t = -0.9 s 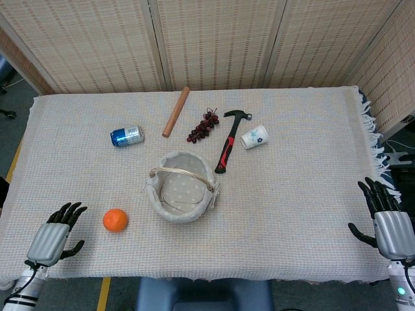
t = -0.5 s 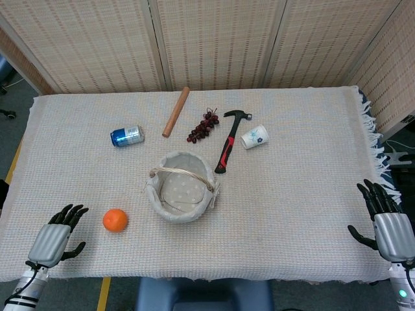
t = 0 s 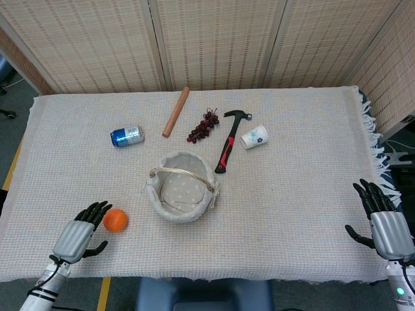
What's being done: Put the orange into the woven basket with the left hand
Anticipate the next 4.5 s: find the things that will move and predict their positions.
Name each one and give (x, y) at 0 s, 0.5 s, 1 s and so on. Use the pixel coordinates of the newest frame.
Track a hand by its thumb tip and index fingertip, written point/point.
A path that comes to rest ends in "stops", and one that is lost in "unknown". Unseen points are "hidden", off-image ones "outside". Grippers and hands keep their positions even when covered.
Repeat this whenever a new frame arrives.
orange: (115, 220) (115, 220) (111, 214) (94, 197) (113, 185) (140, 191) (150, 193) (165, 197) (181, 201) (185, 203)
left robot hand: (106, 242)/(112, 205) (123, 238)/(130, 203) (119, 225)/(123, 194) (103, 206)/(104, 186) (121, 194)/(123, 174) (149, 199)/(149, 179) (160, 201)/(159, 181) (172, 207)/(168, 173) (169, 214)/(165, 175) (149, 218)/(150, 179)

